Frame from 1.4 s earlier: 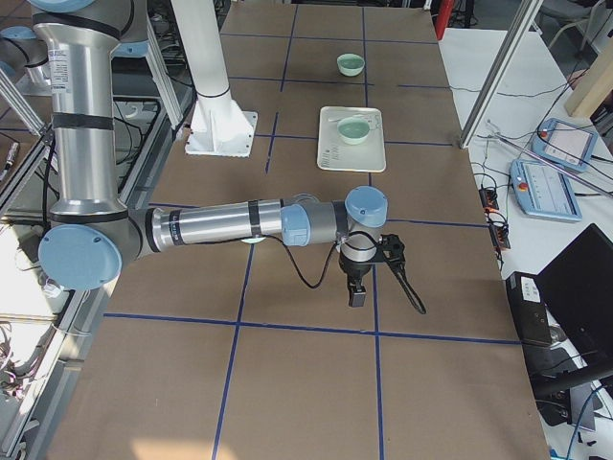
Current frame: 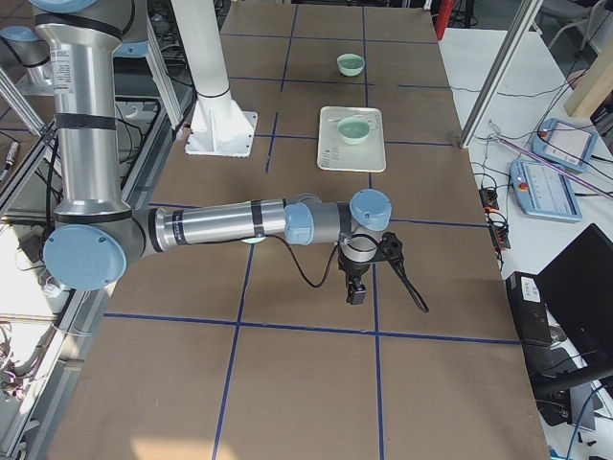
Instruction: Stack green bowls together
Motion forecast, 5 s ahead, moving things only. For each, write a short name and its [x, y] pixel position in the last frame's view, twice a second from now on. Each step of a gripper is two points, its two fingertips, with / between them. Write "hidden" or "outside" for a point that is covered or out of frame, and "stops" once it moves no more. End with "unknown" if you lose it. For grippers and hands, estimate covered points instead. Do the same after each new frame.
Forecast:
light green bowl: [351, 64] [351, 64] [351, 64] [351, 64] [354, 65] [359, 71] [364, 92] [360, 103] [357, 114] [355, 122] [353, 126]
left gripper: outside outside outside [350, 60]/[351, 57] [354, 60]/[354, 57] [358, 66]/[358, 63] [359, 87]/[359, 85] [355, 98]/[355, 95] [352, 109]/[352, 106] stops
right gripper: [355, 304]/[355, 296] [356, 301]/[356, 294] [357, 299]/[357, 291] [358, 296]/[357, 289] [356, 297]/[355, 289] [354, 296]/[353, 289] [354, 293]/[353, 285] [354, 292]/[353, 284] stops

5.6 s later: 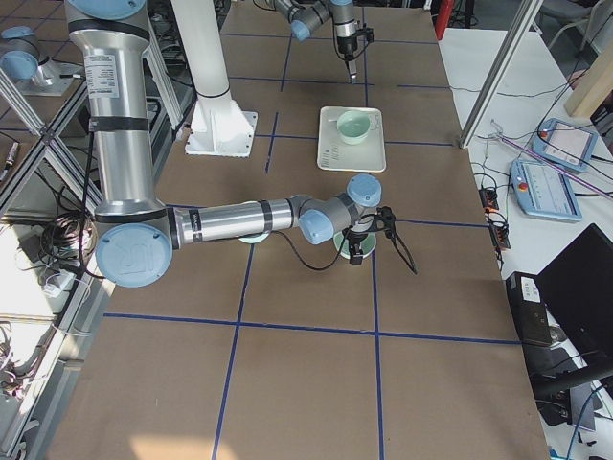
light green bowl: [354, 243] [354, 243] [356, 237] [359, 208] [360, 140] [356, 131] [353, 122] [353, 122] [353, 123] [353, 124] hidden
left gripper: [353, 82]/[353, 79] [353, 82]/[353, 78] [355, 79]/[355, 75] [358, 69]/[358, 66] [359, 48]/[359, 45] [359, 42]/[359, 39] [359, 36]/[359, 33] [360, 35]/[360, 32] [360, 35]/[360, 32] [360, 34]/[360, 32] [360, 27]/[360, 24]
right gripper: [356, 264]/[356, 256] [357, 266]/[357, 258] [358, 260]/[358, 253] [360, 229]/[360, 223] [360, 160]/[360, 155] [352, 148]/[353, 143] [345, 135]/[346, 131] [344, 134]/[345, 130] [345, 135]/[346, 131] [344, 137]/[347, 131] [354, 152]/[357, 145]

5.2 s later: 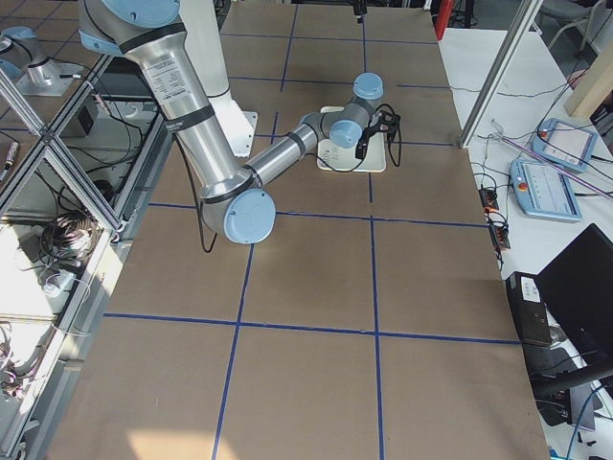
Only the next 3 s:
right gripper: [359, 159]/[361, 152] [364, 218]/[365, 211] [369, 277]/[369, 269] [372, 325]/[371, 316] [370, 326]/[369, 317] stops

